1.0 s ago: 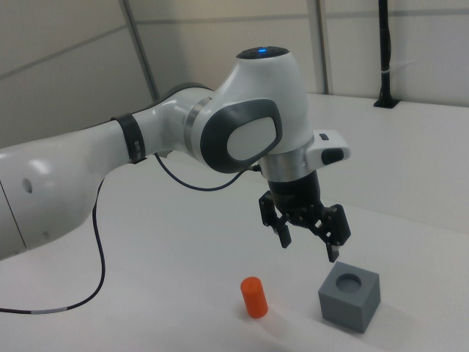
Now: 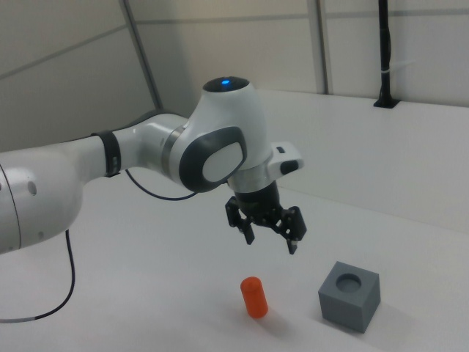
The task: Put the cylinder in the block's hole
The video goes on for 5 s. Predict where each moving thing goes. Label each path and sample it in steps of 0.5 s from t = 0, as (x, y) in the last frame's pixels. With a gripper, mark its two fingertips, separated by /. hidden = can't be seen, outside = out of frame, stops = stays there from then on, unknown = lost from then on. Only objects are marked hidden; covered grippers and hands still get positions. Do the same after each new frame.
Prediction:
orange cylinder: (254, 297) (254, 297) (255, 295) (259, 288) (262, 281) (288, 275) (320, 269) (345, 264) (347, 267) (349, 269) (350, 269)
gripper: (293, 251)/(254, 242) (266, 271)/(229, 264) (272, 293)/(235, 287) (269, 291)/(240, 288) (267, 284)/(248, 282) (318, 246)/(297, 241) (357, 250)/(336, 244) (352, 262)/(331, 256) (352, 268)/(331, 261) (354, 269)/(330, 261) (363, 259)/(323, 246)

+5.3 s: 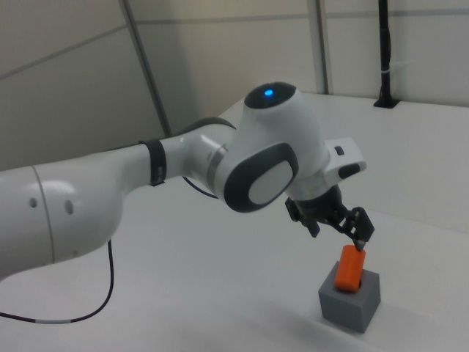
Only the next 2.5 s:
gripper: (360, 247)/(319, 235) (329, 241)/(285, 227) (327, 243)/(283, 229) (330, 247)/(286, 232) stops

